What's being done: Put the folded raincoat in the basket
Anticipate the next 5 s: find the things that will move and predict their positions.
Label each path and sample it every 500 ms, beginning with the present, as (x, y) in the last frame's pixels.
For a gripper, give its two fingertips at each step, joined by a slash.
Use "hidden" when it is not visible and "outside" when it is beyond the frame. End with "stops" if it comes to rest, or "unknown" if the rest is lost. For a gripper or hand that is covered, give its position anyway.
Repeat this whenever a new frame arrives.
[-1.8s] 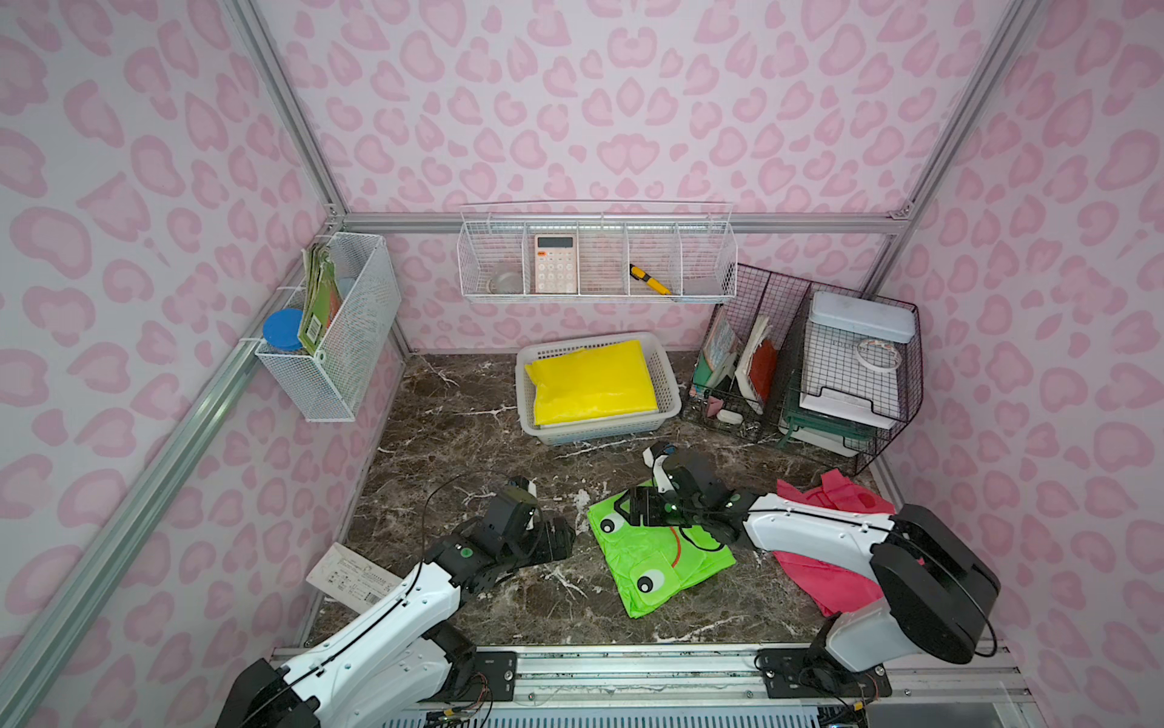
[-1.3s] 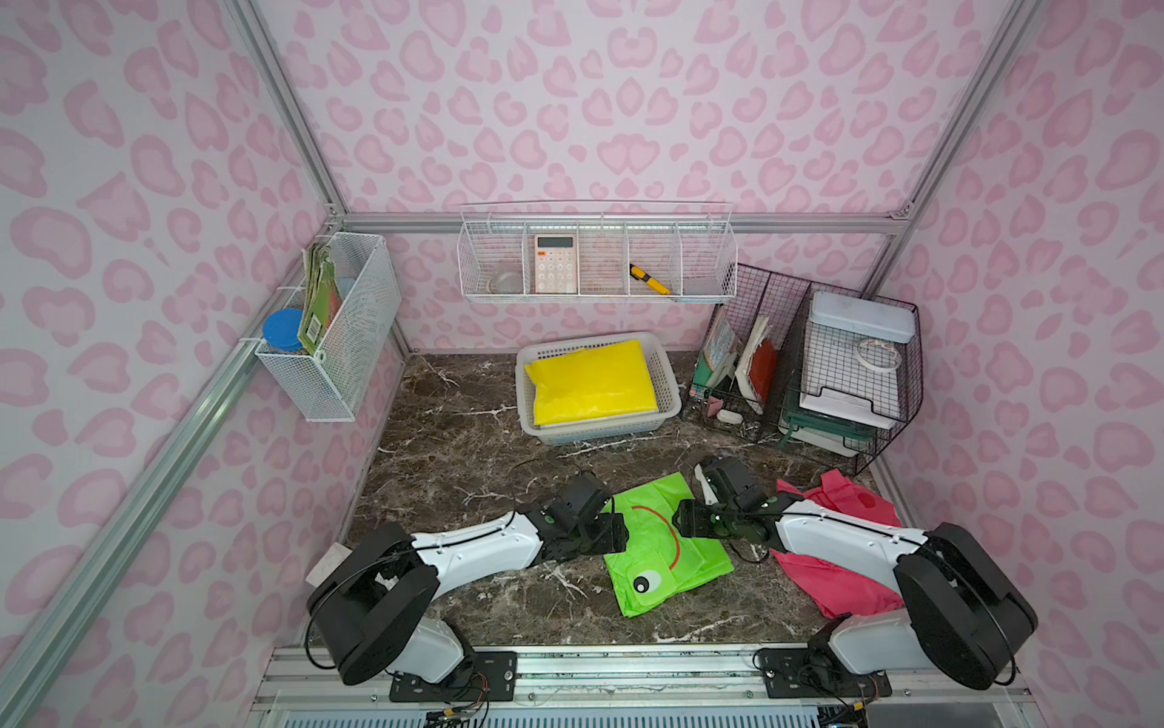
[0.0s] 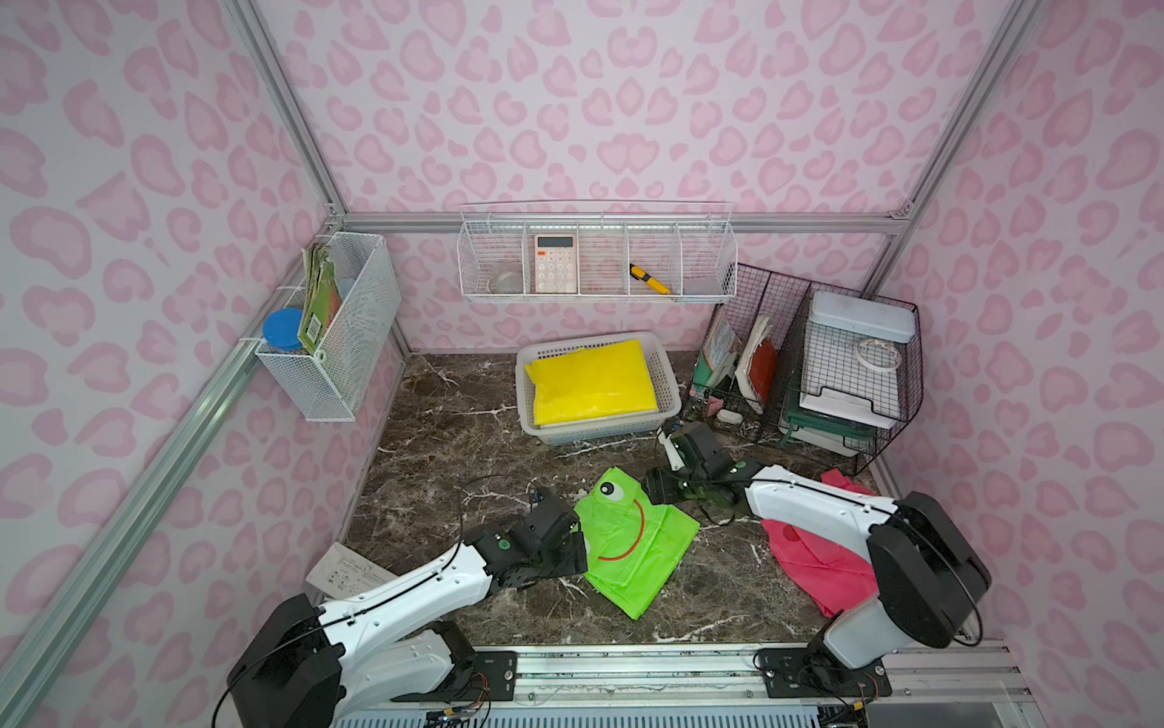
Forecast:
green frog raincoat: (635, 542) (639, 542) (630, 551) (628, 546) (607, 459) (597, 394) (586, 373) stops
robot's left gripper: (544, 560)/(584, 553) (575, 565)/(606, 552) (571, 550)/(591, 540) (577, 538)/(582, 535) (560, 444)/(564, 443) (555, 361)/(558, 360) (545, 357)/(548, 356) (555, 370)/(558, 369) (533, 362)/(558, 354) (501, 408)/(539, 391) (512, 487)/(550, 470)
robot's right gripper: (642, 486)/(673, 480) (644, 502)/(666, 496) (656, 532)/(666, 529) (655, 535)/(657, 534) (635, 449)/(637, 449) (623, 371)/(624, 371) (612, 367)/(613, 367) (626, 380)/(627, 380) (623, 364)/(647, 365) (674, 395)/(705, 395) (749, 492)/(792, 511)

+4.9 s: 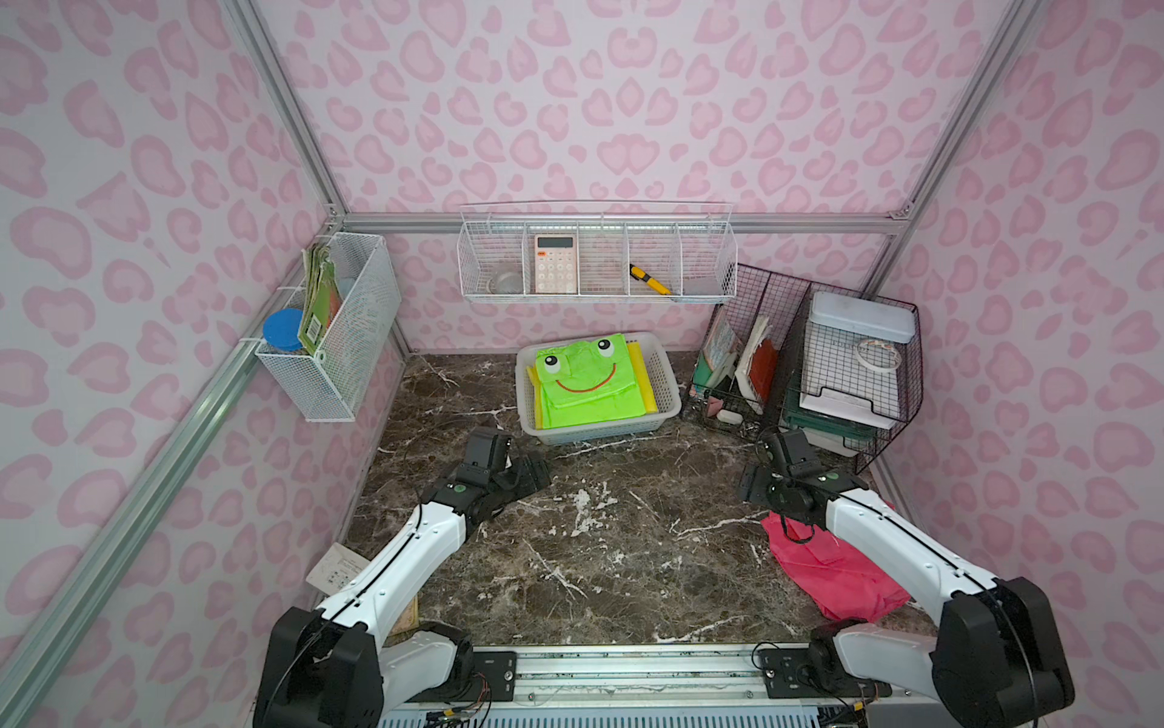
pink raincoat: (842, 551) (808, 544) (740, 539) (689, 539) (672, 539) (643, 538) (645, 537) (640, 529) (624, 488) (601, 425) (586, 381)
robot's left gripper: (511, 484)/(548, 467) (512, 494)/(551, 478) (507, 500)/(547, 485) (524, 530)/(564, 517) (547, 541)/(583, 529) (553, 543)/(585, 533) (579, 535)/(604, 526) (591, 530)/(597, 528) (583, 501)/(585, 501) (558, 421)/(560, 420) (544, 368)/(546, 367)
robot's right gripper: (744, 485)/(788, 501) (744, 508)/(782, 530) (639, 508)/(674, 522) (670, 481)/(706, 494) (663, 533)/(700, 539) (675, 503)/(709, 510) (683, 524)/(711, 528) (675, 531)/(684, 532) (658, 498)/(662, 498) (629, 410)/(632, 410) (614, 362)/(616, 362)

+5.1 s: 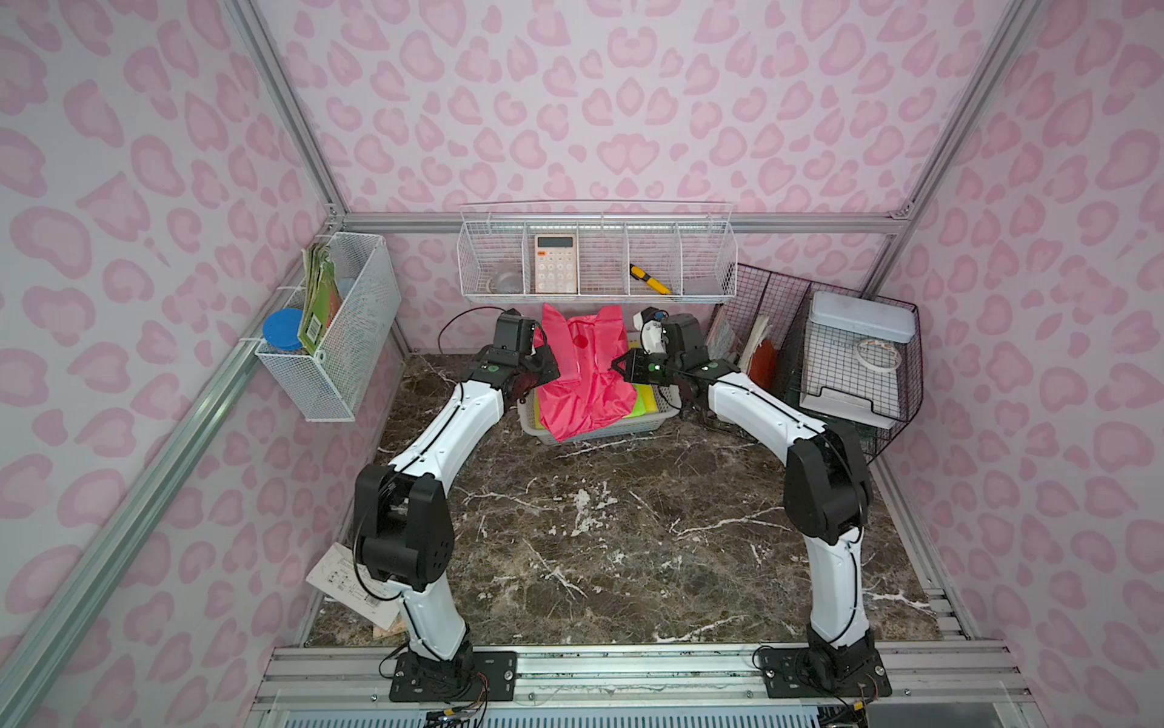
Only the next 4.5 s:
robot's left gripper: (546, 364)/(548, 363) (546, 373)/(548, 372) (546, 381)/(547, 380) (544, 380)/(547, 378) (522, 370)/(550, 359) (485, 418)/(524, 403) (435, 488)/(483, 471) (452, 460)/(498, 456) (456, 446)/(500, 444) (457, 449)/(501, 448)
robot's right gripper: (612, 363)/(615, 364) (619, 374)/(622, 374) (618, 381)/(621, 381) (617, 376)/(628, 377) (616, 358)/(640, 359) (662, 371)/(695, 370) (757, 440)/(804, 448) (784, 460)/(835, 471) (791, 441)/(841, 450) (785, 441)/(834, 450)

